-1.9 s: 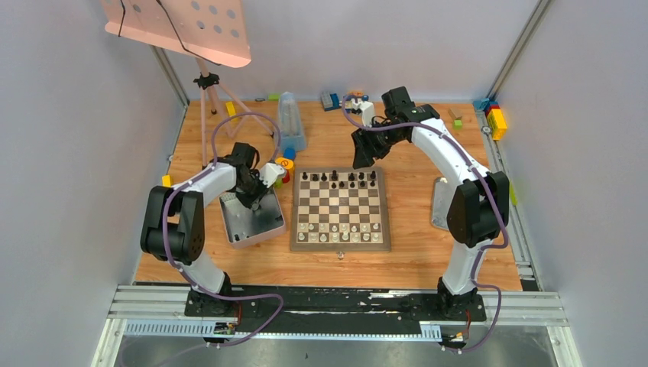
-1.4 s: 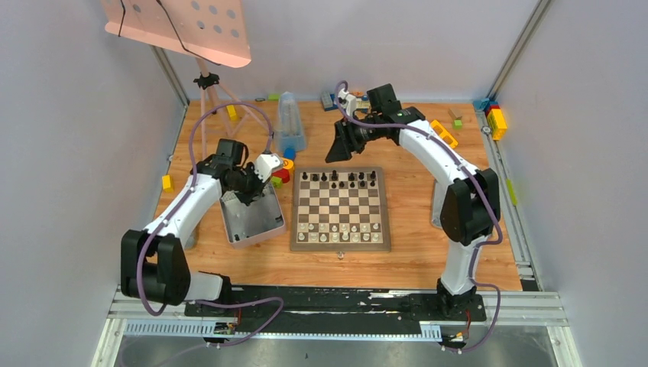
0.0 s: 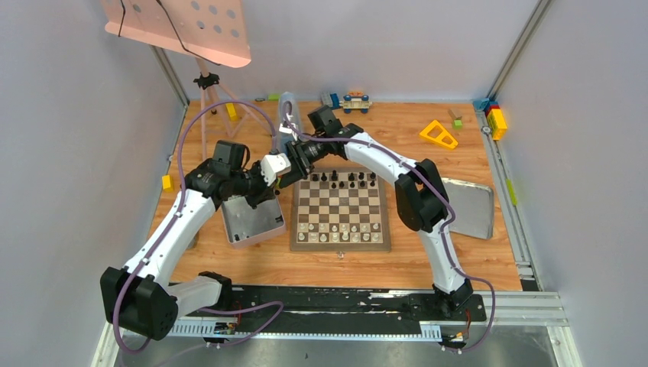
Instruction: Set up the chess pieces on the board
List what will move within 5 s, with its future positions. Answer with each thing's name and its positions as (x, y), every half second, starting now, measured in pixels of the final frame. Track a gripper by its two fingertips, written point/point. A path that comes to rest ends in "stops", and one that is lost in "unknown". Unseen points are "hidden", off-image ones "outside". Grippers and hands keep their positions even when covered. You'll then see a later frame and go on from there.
black pawn: hidden hidden hidden hidden hidden (281, 191) (300, 170) (309, 156) (314, 149) (316, 149) (314, 156)
robot's left gripper: (275, 196)/(275, 196) (275, 196)/(275, 196) (273, 198)/(273, 198) (272, 196)/(273, 199) (271, 194)/(274, 199) (263, 190)/(269, 199) (277, 179)/(284, 194) (297, 157)/(301, 171) (315, 146)/(317, 155) (318, 150)/(318, 153) (315, 157)/(315, 157)
robot's right gripper: (280, 186)/(283, 186) (275, 190)/(277, 189) (274, 194)/(275, 194) (275, 193)/(276, 193) (276, 193)/(276, 193) (280, 189)/(281, 189) (303, 167)/(303, 167) (316, 149)/(316, 149) stops

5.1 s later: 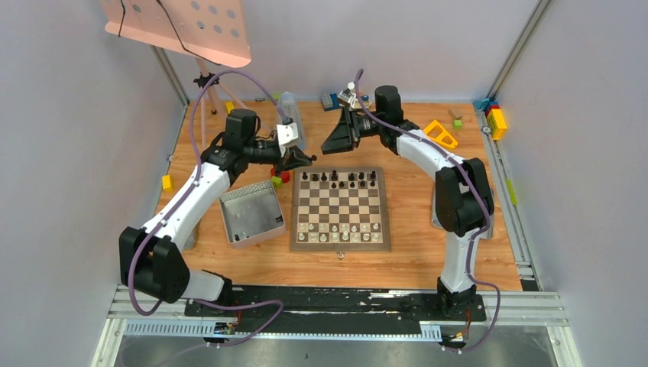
black pawn: (313, 158) (300, 174) (298, 180) hidden hidden hidden hidden hidden (311, 163) (321, 155) (322, 153)
robot's left gripper: (312, 163)/(312, 163) (300, 177)/(300, 177) (295, 184)/(295, 184) (296, 185)/(296, 185) (296, 185)/(296, 185) (296, 185)/(296, 185) (295, 184)/(295, 184) (292, 173)/(299, 187) (298, 150)/(307, 173) (316, 146)/(320, 161) (321, 145)/(323, 154)
robot's right gripper: (322, 147)/(322, 150) (315, 155)/(320, 155) (302, 169)/(306, 168) (299, 174)/(303, 173) (297, 179)/(299, 178) (297, 179)/(298, 179) (297, 179)/(298, 179) (299, 178)/(300, 178) (315, 157)/(316, 157) (324, 151)/(324, 151) (324, 149)/(324, 150)

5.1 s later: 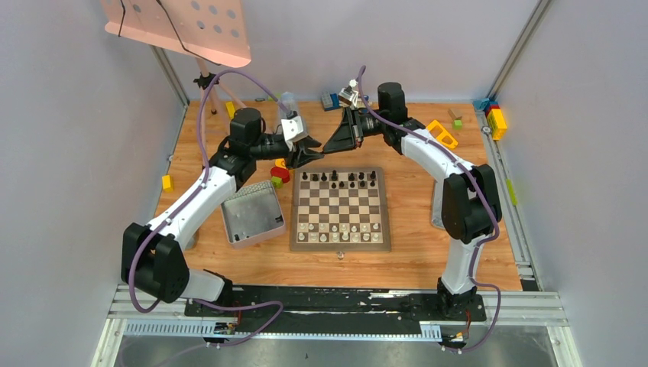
black pawn: (322, 153) (322, 153) (322, 153) (323, 153) (321, 156) (310, 164) hidden hidden hidden hidden hidden
robot's left gripper: (321, 145)/(324, 155) (321, 146)/(323, 154) (322, 149)/(323, 156) (323, 153)/(323, 155) (322, 156)/(322, 158) (303, 172)/(303, 173) (301, 181)/(301, 181) stops
robot's right gripper: (324, 149)/(324, 150) (324, 149)/(324, 150) (324, 149)/(324, 150) (324, 150)/(324, 150) (324, 150)/(324, 153) (363, 133)/(366, 134) (402, 143)/(407, 143) (404, 149)/(409, 150) stops

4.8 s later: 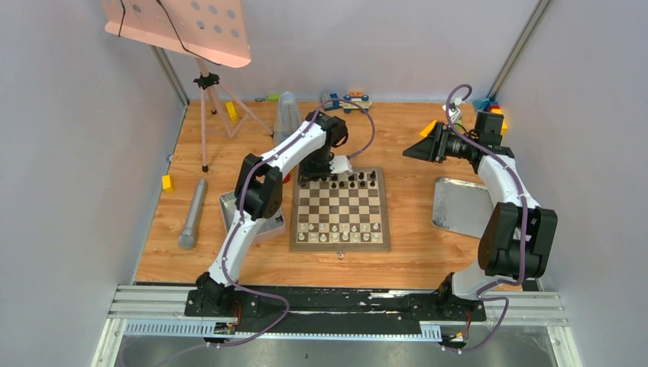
black pawn: (278, 218) (278, 218) (278, 218) (278, 218) (278, 218) (278, 218) (278, 218) (277, 200) (272, 202) stops
robot's left gripper: (301, 184)/(301, 185) (302, 185)/(303, 186) (302, 184)/(302, 186) (303, 183)/(303, 188) (294, 175)/(295, 180) (232, 179)/(241, 190) (239, 183)/(245, 190) (230, 199)/(230, 199) (218, 204)/(223, 206) (244, 188)/(250, 191) (266, 199)/(271, 201)

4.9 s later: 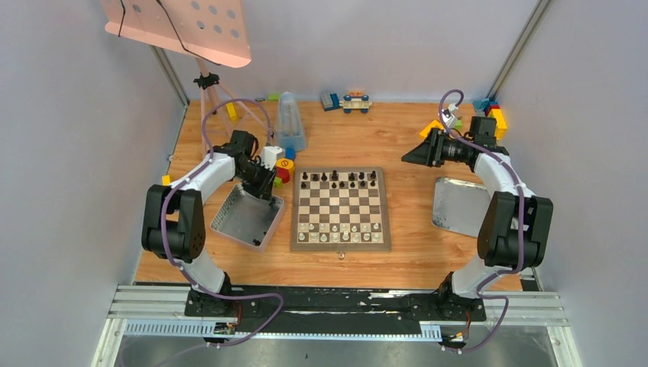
black pawn: (271, 203) (271, 203) (271, 203) (271, 201) (271, 200) hidden hidden (308, 183) hidden hidden hidden
robot's left gripper: (266, 197)/(270, 199) (268, 201)/(273, 204) (269, 201)/(274, 203) (271, 199)/(274, 200) (273, 198)/(273, 198) (269, 199)/(269, 199) (294, 183)/(294, 183) (305, 186)/(305, 186) stops
robot's right gripper: (403, 158)/(407, 158) (402, 159)/(407, 160) (402, 160)/(407, 160) (402, 161)/(406, 162) (402, 161)/(406, 162) (392, 161)/(397, 161) (332, 175)/(334, 170) (313, 184)/(315, 180) (307, 187)/(308, 184) stops

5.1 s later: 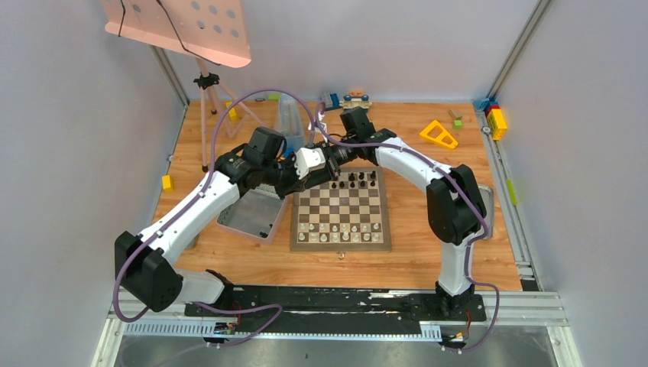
robot's left gripper: (304, 189)/(304, 189) (304, 187)/(304, 189) (292, 160)/(301, 175) (304, 148)/(316, 175) (321, 148)/(325, 166) (324, 149)/(327, 162) (326, 152)/(327, 160) (327, 157)/(327, 157) (320, 160)/(320, 160) (306, 173)/(306, 173) (308, 181)/(308, 181)
robot's right gripper: (305, 187)/(306, 186) (305, 186)/(306, 185) (317, 172)/(318, 171) (329, 157)/(330, 156) (329, 153)/(329, 153) (329, 155)/(329, 155) (329, 154)/(329, 154) (328, 154)/(328, 155) (337, 153)/(337, 153) (389, 153)/(392, 151) (400, 158)/(403, 157)

